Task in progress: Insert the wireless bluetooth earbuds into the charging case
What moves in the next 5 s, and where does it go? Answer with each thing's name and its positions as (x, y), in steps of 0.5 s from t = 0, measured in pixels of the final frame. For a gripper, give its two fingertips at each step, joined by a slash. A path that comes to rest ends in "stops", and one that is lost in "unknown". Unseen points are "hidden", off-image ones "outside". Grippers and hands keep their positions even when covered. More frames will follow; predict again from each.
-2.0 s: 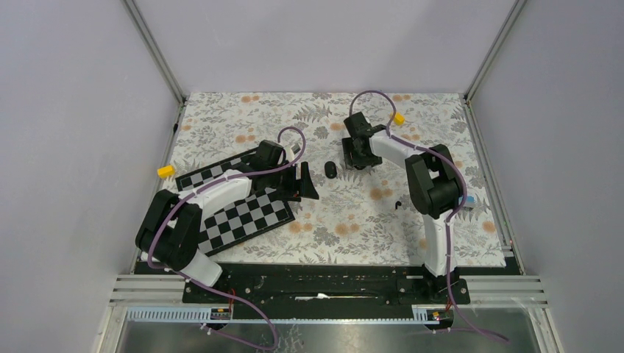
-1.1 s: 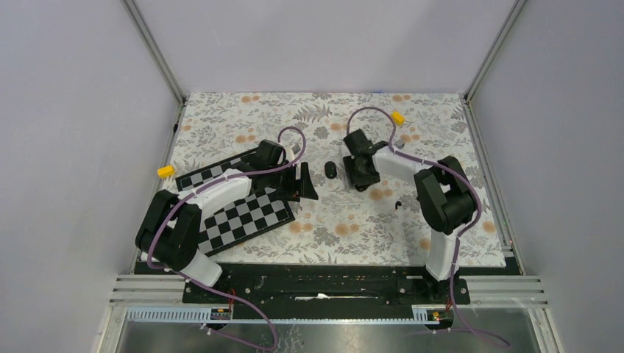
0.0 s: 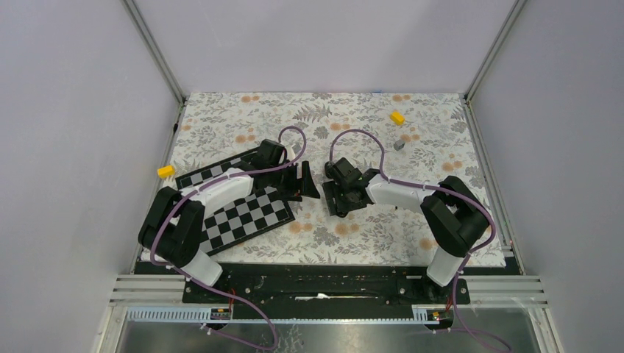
black charging case: (342, 212) (342, 212) (342, 212) hidden hidden hidden hidden (331, 210) (330, 210) (328, 204) (326, 197)
robot's left gripper: (303, 200)/(319, 196) (304, 200)/(320, 197) (305, 200)/(321, 197) (305, 200)/(321, 197) (303, 202)/(319, 199) (304, 202)/(320, 199) (311, 205)/(323, 197) (316, 201)/(326, 194) (325, 209)/(334, 202) (331, 214)/(335, 212) (334, 214)/(336, 213)

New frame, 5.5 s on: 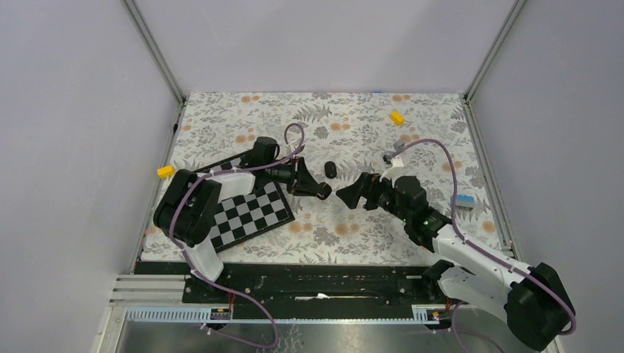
robot's left gripper: (323, 193)/(324, 191) (326, 181)/(326, 179) (326, 181)/(325, 178) (325, 180)/(325, 178) (324, 179)/(324, 177) (320, 179)/(319, 173) (320, 179)/(319, 174) (319, 177)/(319, 177) (320, 175)/(320, 175) (317, 179)/(321, 175) (317, 188)/(319, 183)
robot's right gripper: (337, 192)/(355, 190) (329, 182)/(338, 187) (328, 172)/(333, 177) (326, 170)/(328, 173) (325, 173)/(326, 175) (326, 174)/(327, 176) (325, 175)/(326, 176) (324, 174)/(325, 176) (328, 176)/(330, 177) (327, 181)/(329, 183) (324, 178)/(325, 179)

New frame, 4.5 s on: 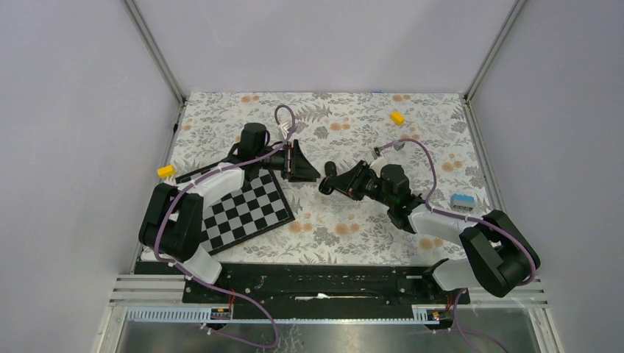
black charging case: (326, 186) (323, 184) (322, 183) (321, 182) (321, 181) (321, 181) (321, 180) (322, 178) (322, 173) (321, 176) (320, 177)

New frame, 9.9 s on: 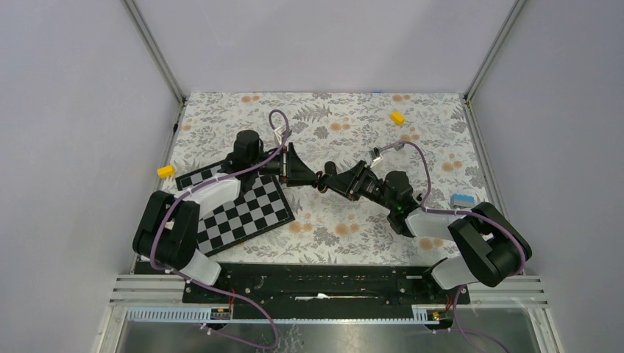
robot's right gripper: (324, 180)/(326, 183) (323, 180)/(325, 183) (323, 180)/(325, 183) (323, 181)/(325, 183) (323, 179)/(328, 185) (379, 178)/(397, 189) (405, 201)/(414, 205) (397, 203)/(404, 206) stops

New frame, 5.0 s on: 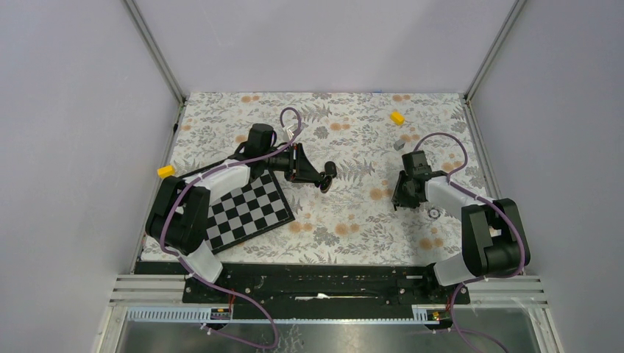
black charging case: (324, 181) (324, 182) (325, 183) (329, 183) (335, 175) (336, 171) stops
small black earbud: (396, 206) (396, 206) (395, 203) (387, 186) (365, 166) (349, 163) (342, 165) stops
robot's left gripper: (321, 180)/(322, 178) (321, 180)/(323, 178) (322, 181)/(324, 179) (326, 181)/(328, 180) (332, 172)/(333, 169) (335, 166)/(336, 162) stops
robot's right gripper: (394, 202)/(401, 204) (393, 202)/(399, 203) (394, 201)/(398, 202) (388, 176)/(392, 177) (369, 152)/(373, 153) (346, 159)/(349, 158) (340, 161)/(343, 161) stops

